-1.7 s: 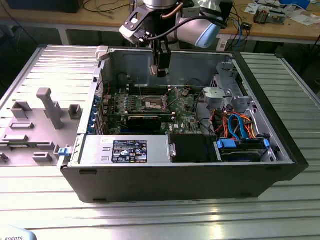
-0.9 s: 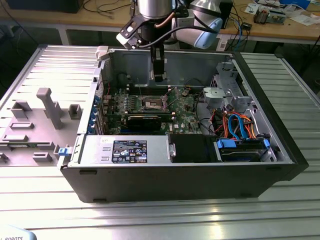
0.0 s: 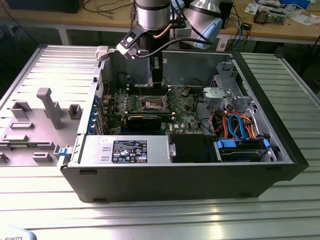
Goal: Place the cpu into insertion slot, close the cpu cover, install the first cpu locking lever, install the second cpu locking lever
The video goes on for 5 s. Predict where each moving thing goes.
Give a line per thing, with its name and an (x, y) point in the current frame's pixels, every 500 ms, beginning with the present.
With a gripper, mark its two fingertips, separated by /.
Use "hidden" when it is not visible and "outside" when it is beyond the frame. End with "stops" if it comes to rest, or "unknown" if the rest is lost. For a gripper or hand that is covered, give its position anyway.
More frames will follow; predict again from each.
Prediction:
silver CPU chip: (157, 82) (156, 85) (156, 88) (155, 89) (155, 91) (155, 93) (154, 94) (154, 97) (154, 99) stops
gripper: (157, 92)/(156, 83) (157, 95)/(156, 85) (156, 98)/(156, 89) (156, 101)/(155, 91) (156, 104)/(155, 94) (156, 104)/(155, 94) (155, 106)/(154, 96) (154, 108)/(154, 98) (154, 110)/(153, 101) (153, 112)/(153, 102) (153, 114)/(153, 104)

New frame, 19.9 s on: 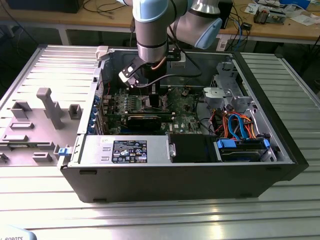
gripper: (155, 114)/(155, 101) (154, 114)/(155, 102) (155, 113)/(155, 100) (155, 111)/(156, 100) (156, 107)/(156, 102) (156, 105)/(156, 105) stops

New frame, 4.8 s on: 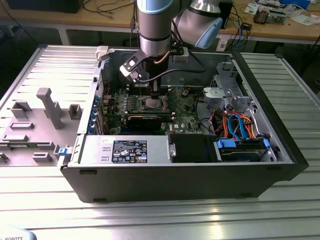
gripper: (154, 104)/(154, 104) (154, 100)/(154, 100) (154, 97)/(154, 97) (154, 97)/(154, 97) (154, 95)/(154, 95) stops

